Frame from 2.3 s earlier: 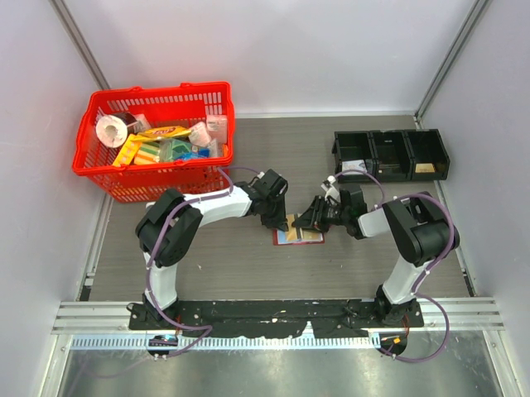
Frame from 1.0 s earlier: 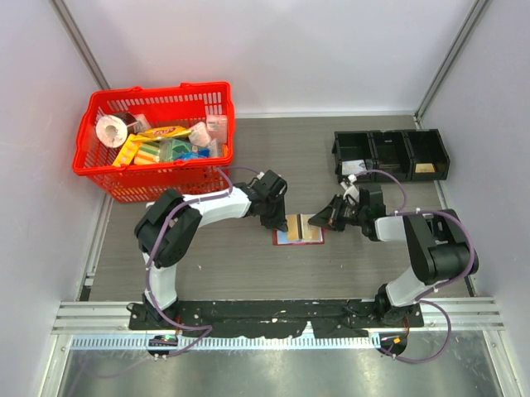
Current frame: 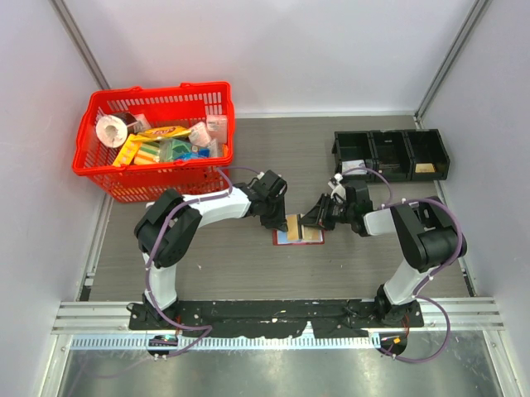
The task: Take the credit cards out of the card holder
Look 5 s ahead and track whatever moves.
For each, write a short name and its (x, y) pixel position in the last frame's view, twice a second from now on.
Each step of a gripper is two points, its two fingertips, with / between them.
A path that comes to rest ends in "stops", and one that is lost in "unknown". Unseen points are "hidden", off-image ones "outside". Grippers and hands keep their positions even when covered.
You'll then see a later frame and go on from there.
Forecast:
gold credit card: (294, 227) (295, 228) (295, 229) (296, 229) (296, 229) (297, 230) (305, 224) (319, 210) (324, 200) (319, 203) (317, 203)
robot's left gripper: (284, 229)/(286, 229) (284, 229)/(286, 229) (282, 229)/(287, 228) (284, 230)/(285, 229) (287, 228)/(288, 228) (287, 230)/(287, 230) (287, 230)/(287, 230) (267, 208)/(290, 213) (288, 201)/(308, 226) (303, 202)/(320, 226) (312, 216)/(315, 222)
robot's right gripper: (299, 222)/(301, 223) (302, 223)/(303, 223) (302, 224)/(302, 224) (302, 224)/(302, 224) (302, 225)/(302, 225) (302, 227)/(303, 228) (313, 223)/(313, 223) (326, 201)/(326, 202) (330, 200)/(330, 200) (322, 203)/(323, 203) (322, 202)/(322, 202)

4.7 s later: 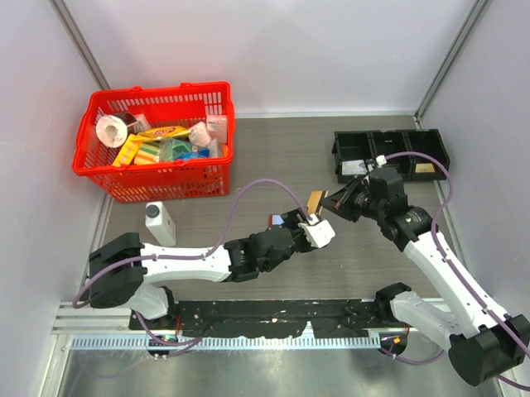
gold credit card: (316, 203) (316, 201) (293, 182) (296, 173) (302, 171) (317, 167) (385, 148) (408, 154) (429, 162) (427, 164) (425, 170)
robot's left gripper: (309, 209)/(320, 227) (310, 217)/(310, 217) (285, 191)/(285, 191) (288, 182)/(288, 182) (292, 182)/(292, 182) (277, 183)/(287, 180) (222, 186)/(247, 184) (204, 192)/(233, 193) (207, 194)/(236, 195) stops
robot's right gripper: (322, 202)/(322, 202) (319, 202)/(320, 203) (314, 176)/(322, 185) (303, 182)/(308, 187) (305, 177)/(306, 178) (315, 175)/(315, 175) (388, 153)/(388, 153) (433, 164)/(433, 164) (429, 166)/(429, 166) (423, 163)/(425, 166) (427, 166)/(434, 175)

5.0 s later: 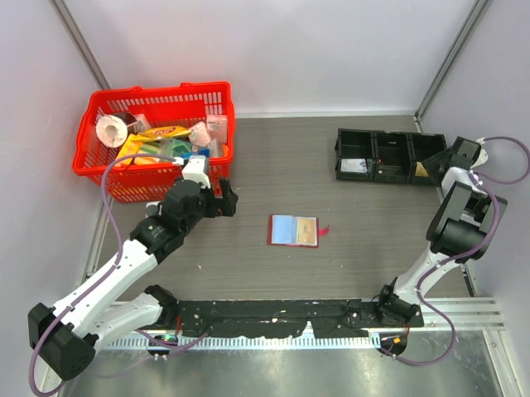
gold credit card: (306, 231) (306, 231) (306, 231) (306, 231) (305, 231) (302, 230) (299, 228) (301, 229) (296, 228) (298, 228) (303, 228)
robot's left gripper: (208, 194)/(237, 196) (226, 201)/(253, 201) (261, 212)/(283, 210) (274, 226)/(287, 227) (273, 231)/(284, 232) stops
robot's right gripper: (427, 166)/(433, 176) (385, 148)/(396, 156) (316, 211)/(328, 213) (306, 225)/(317, 227) (306, 227)/(315, 230) (303, 227)/(311, 229) (300, 224)/(310, 227) (299, 225)/(312, 227) (291, 220)/(297, 221) (292, 226)/(298, 227) (301, 220)/(312, 222)

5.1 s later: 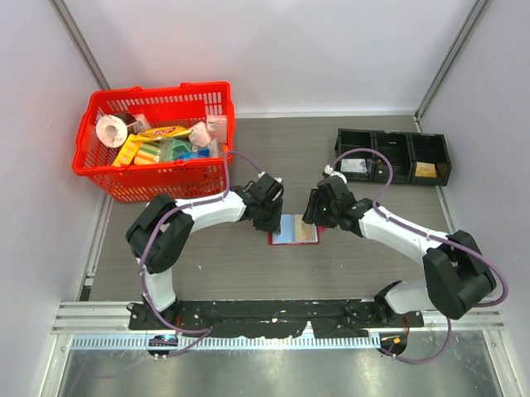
gold credit card: (305, 228) (304, 228) (301, 228) (298, 227) (291, 227) (287, 229) (283, 231) (284, 231) (287, 231) (295, 228) (306, 223)
robot's left gripper: (274, 232)/(280, 233) (274, 232)/(280, 233) (274, 232)/(280, 233) (274, 232)/(280, 233) (275, 234)/(281, 235) (262, 232)/(277, 233) (269, 223)/(277, 224) (273, 232)/(277, 232) (275, 232)/(277, 232) (274, 232)/(276, 231) (264, 225)/(275, 225)
robot's right gripper: (304, 219)/(315, 221) (303, 224)/(315, 225) (300, 224)/(310, 225) (294, 219)/(305, 221) (284, 218)/(291, 220) (286, 220)/(295, 221) (286, 223)/(294, 224) (288, 228)/(295, 230) (291, 232)/(293, 232) (301, 230)/(301, 230) (313, 224)/(313, 224)

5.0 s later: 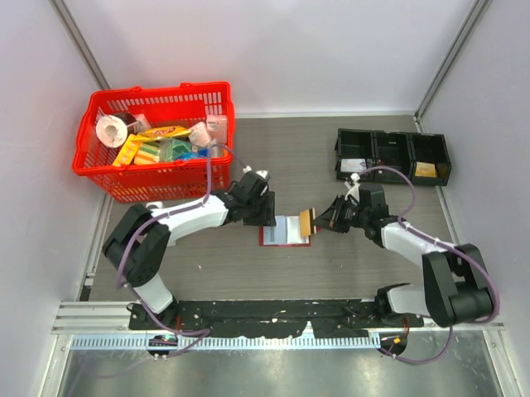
gold credit card: (307, 222) (317, 206) (320, 203) (323, 204) (322, 207) (304, 188) (291, 175) (313, 169) (345, 161) (378, 152) (411, 155)
robot's left gripper: (262, 223)/(275, 223) (275, 207)/(295, 225) (304, 209)/(317, 234) (320, 209)/(326, 219) (323, 212)/(323, 213) (296, 192)/(296, 192) (282, 180)/(283, 180) (289, 177)/(289, 177) (280, 181)/(287, 179) (247, 196)/(268, 194) (227, 213)/(254, 213)
robot's right gripper: (314, 222)/(314, 222) (324, 205)/(324, 205) (326, 205)/(327, 206) (329, 207)/(329, 207) (326, 201)/(330, 205) (323, 181)/(329, 186) (300, 186)/(304, 188) (300, 180)/(302, 181) (305, 177)/(305, 177) (364, 157)/(364, 157) (414, 163)/(415, 164)

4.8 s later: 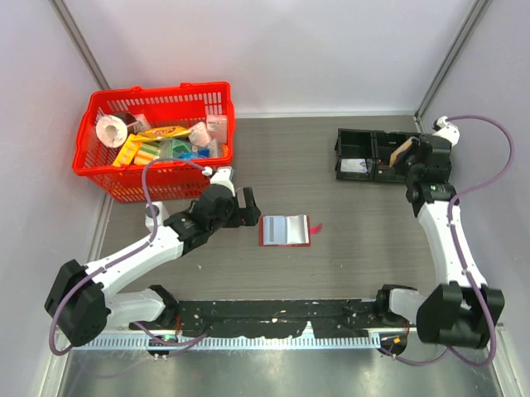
gold credit card: (401, 151) (427, 160) (427, 156) hidden hidden (425, 171) stops
robot's left gripper: (232, 212)/(259, 211) (220, 212)/(248, 214) (220, 214)/(248, 216) (222, 213)/(250, 216) (226, 214)/(253, 215) (217, 215)/(245, 212) (210, 217)/(238, 211) (210, 218)/(237, 211) (212, 220)/(240, 214) (229, 228)/(253, 224) (254, 226)/(273, 222)
robot's right gripper: (401, 156)/(401, 156) (435, 166)/(435, 167) (425, 160)/(425, 161) (420, 164)/(428, 171) (420, 142)/(434, 153) (322, 179)/(339, 181) (272, 230)/(289, 224) (262, 240)/(277, 233) (278, 233)/(281, 231) (294, 225)/(301, 223) (295, 228)/(298, 228)

